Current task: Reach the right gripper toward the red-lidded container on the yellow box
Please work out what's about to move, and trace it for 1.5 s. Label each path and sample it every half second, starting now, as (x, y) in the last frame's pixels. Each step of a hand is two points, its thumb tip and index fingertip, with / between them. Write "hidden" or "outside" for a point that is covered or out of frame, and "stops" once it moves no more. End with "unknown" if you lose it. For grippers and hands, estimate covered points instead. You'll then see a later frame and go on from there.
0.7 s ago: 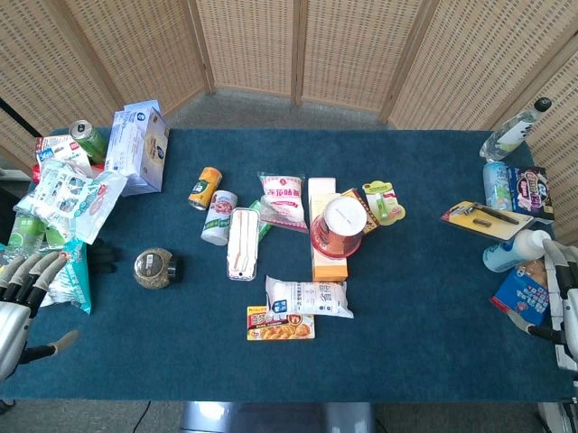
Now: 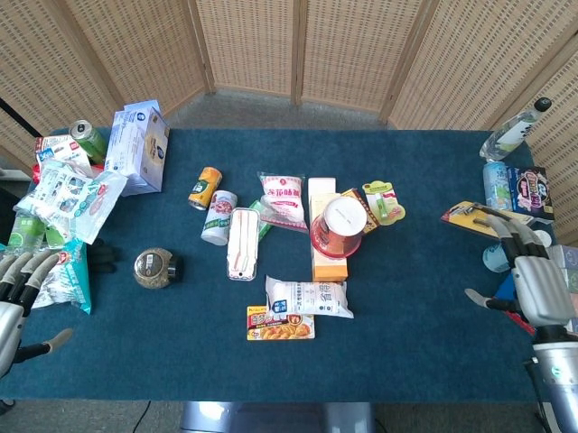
left robot hand: (70, 332)/(58, 255) (64, 331)/(49, 254) (54, 327)/(33, 251) (50, 327)/(27, 250)
right robot hand: (467, 291)/(489, 217) (377, 262)/(368, 190) (332, 257)/(321, 190) (324, 248)/(321, 214)

